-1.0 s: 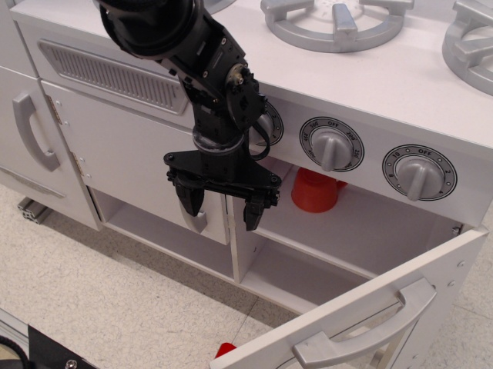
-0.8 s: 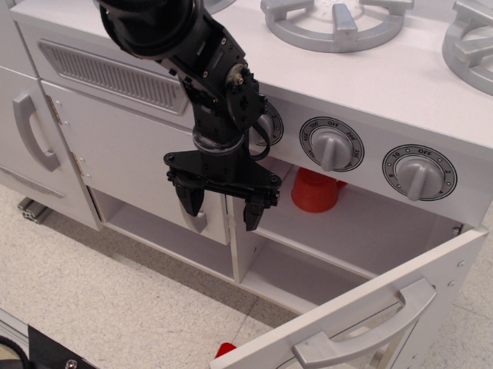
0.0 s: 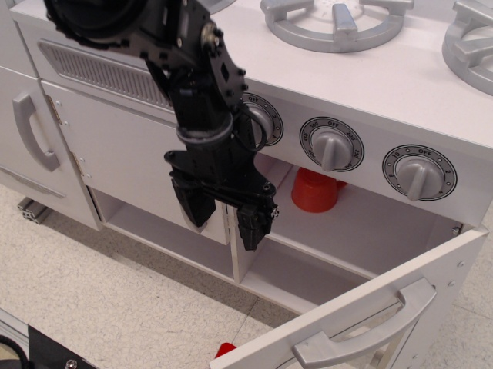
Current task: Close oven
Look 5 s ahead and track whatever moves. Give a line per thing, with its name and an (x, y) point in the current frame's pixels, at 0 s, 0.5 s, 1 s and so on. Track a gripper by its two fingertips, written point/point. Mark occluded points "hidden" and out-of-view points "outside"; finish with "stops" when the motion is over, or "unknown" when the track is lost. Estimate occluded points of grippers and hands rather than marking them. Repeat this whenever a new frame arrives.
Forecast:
white oven door with window and gray handle: (347, 357) (347, 357) (347, 357) (343, 354) (335, 341) (327, 316) (325, 311) (325, 307) (326, 287) (332, 269) (336, 259)
black robot gripper: (199, 226)/(251, 249) (201, 252)/(246, 289) (200, 297)/(238, 348) (202, 313)/(243, 361) (206, 300)/(250, 344) (194, 248)/(246, 285) (188, 291)/(243, 334) (202, 313)/(256, 350) (216, 266)/(271, 291) (228, 243)/(284, 263) (236, 232)/(293, 248)

